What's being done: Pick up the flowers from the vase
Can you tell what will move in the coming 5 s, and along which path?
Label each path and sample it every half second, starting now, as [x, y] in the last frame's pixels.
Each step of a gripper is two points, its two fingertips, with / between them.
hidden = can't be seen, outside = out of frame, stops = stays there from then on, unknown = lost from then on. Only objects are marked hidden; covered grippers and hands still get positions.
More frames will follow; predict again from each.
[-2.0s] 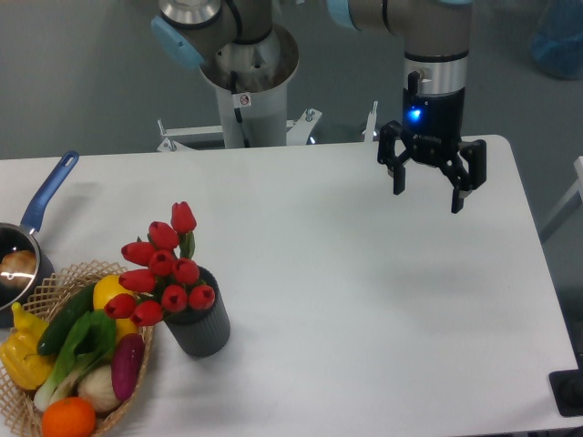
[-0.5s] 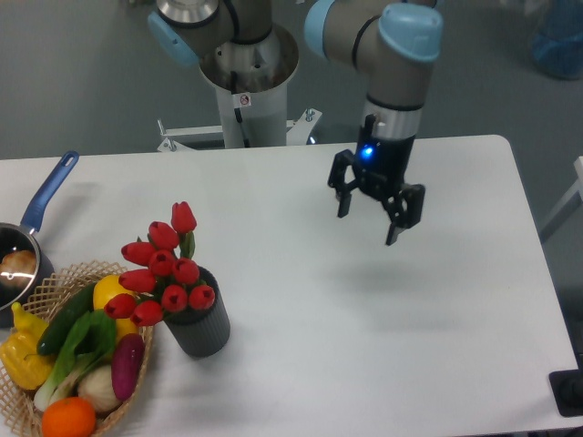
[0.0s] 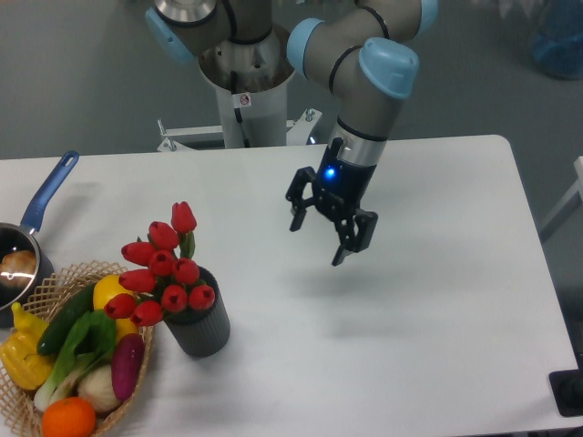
gripper: [335, 262]/[296, 231] [292, 266]/[254, 231] [251, 275]/[213, 234] [235, 280]/[199, 237] [229, 292]/[198, 248] [213, 297]/[185, 251] [208, 301]/[180, 255] [198, 308]/[171, 260] [189, 308]/[163, 259] [189, 309]/[163, 260] [185, 312]/[160, 264]

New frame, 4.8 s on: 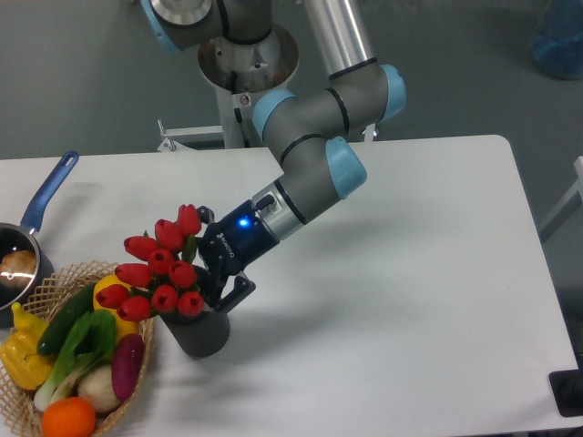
red tulip bouquet: [166, 276] [164, 276] [161, 277] [161, 277] [161, 278] [163, 275] [167, 270] [170, 259] [174, 249] [178, 239] [182, 231]
gripper: [185, 311]/[161, 263] [182, 312]/[159, 266] [176, 309]/[157, 271] [175, 306]/[160, 276] [174, 303]/[162, 280] [173, 300]/[163, 280] [177, 295]/[166, 276] [175, 285]/[164, 265] [178, 278]/[166, 258] [180, 271]/[168, 251] [187, 262]/[174, 241]

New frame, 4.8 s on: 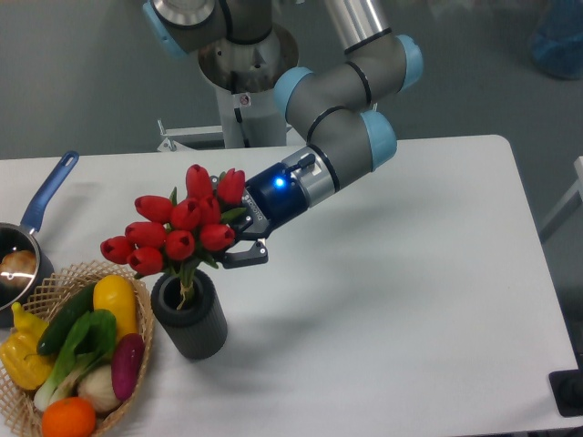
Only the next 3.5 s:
red tulip bouquet: [181, 233] [184, 226] [190, 216] [202, 201] [214, 188] [233, 181] [259, 175] [286, 172]
gripper: [185, 266]/[172, 245] [188, 260]/[174, 239] [191, 250]/[177, 228] [204, 233]/[189, 211] [210, 224]/[194, 202] [221, 219]/[204, 197] [256, 214]/[237, 192] [284, 213]/[265, 191]

